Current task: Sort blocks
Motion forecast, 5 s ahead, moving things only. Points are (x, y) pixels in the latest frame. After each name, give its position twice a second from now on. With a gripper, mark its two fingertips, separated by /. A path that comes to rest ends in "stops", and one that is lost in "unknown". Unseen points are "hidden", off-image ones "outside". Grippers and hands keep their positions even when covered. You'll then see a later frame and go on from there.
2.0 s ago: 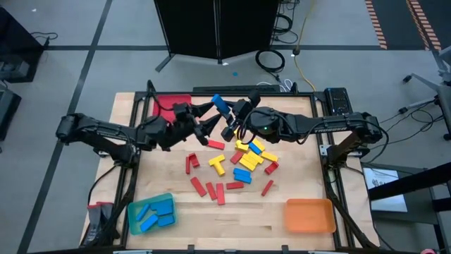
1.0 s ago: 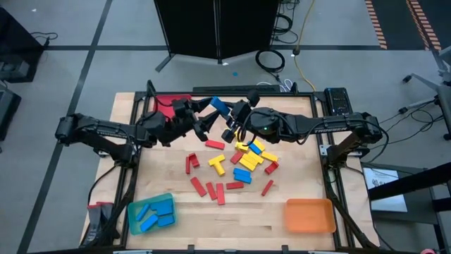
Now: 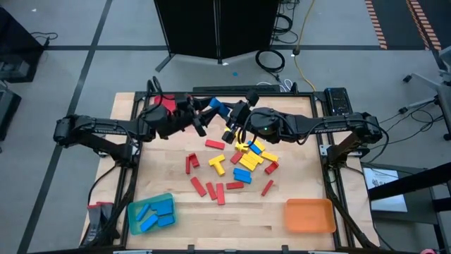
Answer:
blue block: (219, 107) (220, 106) (221, 111) (210, 100) (173, 149) (149, 190) (148, 199) (148, 209) (147, 218) stops
robot's left gripper: (215, 98)/(220, 106) (217, 101)/(218, 103) (218, 104)/(219, 106) (207, 95)/(208, 97) (173, 145)/(174, 147) (155, 185)/(155, 188) (151, 211)/(151, 214) (151, 216)/(150, 221) (152, 212)/(152, 222) (153, 207)/(152, 218) (163, 188)/(163, 197)
robot's right gripper: (218, 110)/(222, 104) (219, 109)/(223, 103) (216, 114)/(223, 103) (225, 113)/(235, 99) (243, 136)/(250, 123) (245, 138)/(252, 124) (245, 137)/(252, 124) (245, 139)/(252, 125) (245, 156)/(249, 142) (238, 167)/(241, 153) (240, 176)/(241, 163)

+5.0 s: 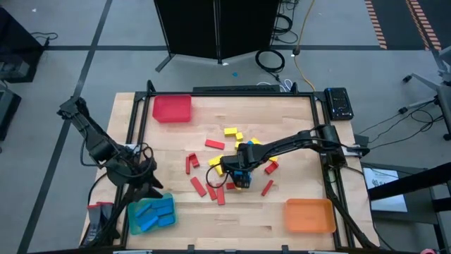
blue block: (242, 173) (242, 169) (242, 165) (242, 164) hidden hidden (242, 160) (245, 158) stops
blue block: (254, 147) hidden (259, 131) (259, 131) (259, 131) hidden hidden hidden hidden hidden hidden
red block: hidden hidden hidden hidden hidden hidden (233, 154) hidden (231, 168) stops
yellow block: (257, 143) (260, 137) (266, 130) (266, 130) (266, 130) hidden hidden (266, 130) hidden hidden (266, 130)
yellow block: (269, 157) (274, 151) (280, 145) stops
yellow block: hidden (259, 161) (269, 157) stops
robot's left gripper: (163, 188)/(163, 197) (163, 187)/(163, 196) (165, 182)/(166, 191) (167, 178)/(169, 187) (169, 173)/(170, 183) (169, 172)/(171, 181) (170, 170)/(171, 180) (170, 170)/(171, 180) (170, 170)/(172, 180) stops
robot's right gripper: (240, 176)/(241, 163) (241, 167)/(243, 155) (240, 165)/(241, 159) (239, 164)/(239, 164) (239, 170)/(239, 168) (238, 176)/(238, 165) (235, 162)/(235, 152) (242, 165)/(242, 156) (241, 161)/(241, 158) (246, 160)/(245, 147) (247, 163)/(245, 152)

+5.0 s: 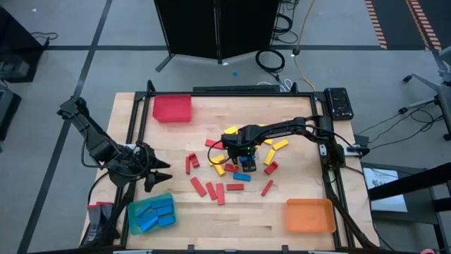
blue block: (247, 158) hidden hidden (213, 123) (211, 124) (210, 126) (210, 128) (209, 130) (209, 132) (209, 133) (206, 134)
robot's left gripper: (170, 167)/(173, 176) (171, 165)/(173, 175) (172, 146)/(176, 153) (185, 127)/(187, 137) (203, 127)/(204, 139) (205, 122)/(207, 134) (206, 122)/(206, 135) (210, 123)/(210, 136) stops
robot's right gripper: (247, 163)/(245, 152) (247, 159)/(247, 156) (226, 146)/(226, 142) (213, 126)/(214, 122) (210, 127)/(211, 123) (210, 130)/(211, 126) (210, 133)/(210, 129) (209, 134)/(209, 130) (209, 135)/(209, 131) (208, 137)/(208, 133) (206, 139)/(206, 135)

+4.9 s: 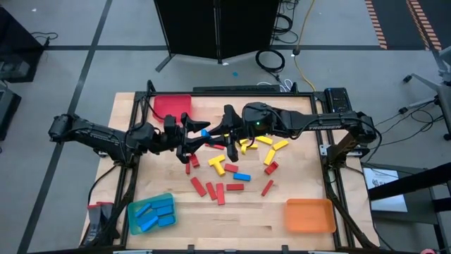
blue block: (206, 134) (206, 134) (205, 132) (205, 132) (202, 137) (182, 163) (161, 202) (157, 207) (154, 212) stops
robot's left gripper: (210, 124)/(210, 136) (210, 124)/(210, 137) (210, 126)/(210, 135) (210, 128)/(210, 134) (208, 126)/(208, 132) (187, 164)/(186, 168) (166, 201)/(167, 205) (160, 210)/(160, 216) (159, 210)/(161, 219) (168, 195)/(168, 203) (173, 185)/(174, 193)
robot's right gripper: (206, 139)/(206, 135) (205, 139)/(206, 134) (205, 137)/(205, 133) (205, 138)/(205, 134) (210, 143)/(213, 126) (230, 159)/(231, 144) (235, 159)/(236, 144) (234, 158)/(236, 143) (245, 162)/(246, 148) (243, 178)/(246, 165) (245, 181)/(247, 168)

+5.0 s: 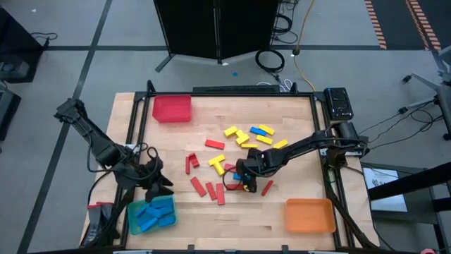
blue block: (242, 177) (241, 174) (226, 161) (213, 144) (201, 126) (196, 119) (196, 118) (196, 110) (197, 104) (195, 101) (196, 100)
robot's left gripper: (173, 185)/(174, 193) (176, 179)/(177, 187) (182, 158)/(185, 167) (185, 127)/(189, 137) (190, 122)/(193, 133) (193, 112)/(197, 122) (192, 107)/(196, 116) (189, 103)/(193, 111) (187, 99)/(191, 106) (188, 98)/(192, 104) (189, 96)/(193, 102)
robot's right gripper: (245, 181)/(247, 168) (246, 177)/(247, 174) (229, 164)/(230, 160) (204, 136)/(205, 131) (199, 125)/(200, 120) (199, 123)/(201, 118) (198, 123)/(199, 118) (198, 113)/(200, 108) (201, 105)/(203, 101) (198, 103)/(200, 98) (199, 102)/(201, 97)

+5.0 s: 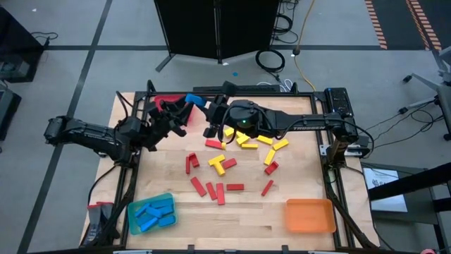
blue block: (196, 100) (195, 101) (195, 101) (188, 118) (180, 139) (163, 173) (145, 207) (144, 210) (143, 213) stops
robot's left gripper: (189, 96)/(193, 102) (192, 98)/(195, 102) (193, 99)/(194, 101) (192, 99)/(193, 101) (179, 114)/(180, 115) (170, 182)/(170, 183) (149, 202)/(150, 204) (144, 213)/(145, 217) (145, 212)/(147, 222) (156, 196)/(157, 203) (165, 177)/(165, 183)
robot's right gripper: (199, 102)/(201, 97) (198, 105)/(199, 100) (196, 107)/(199, 100) (200, 106)/(207, 92) (242, 98)/(251, 82) (272, 106)/(282, 91) (272, 110)/(282, 96) (272, 110)/(282, 96) (268, 113)/(275, 98) (252, 112)/(256, 100) (257, 130)/(260, 120)

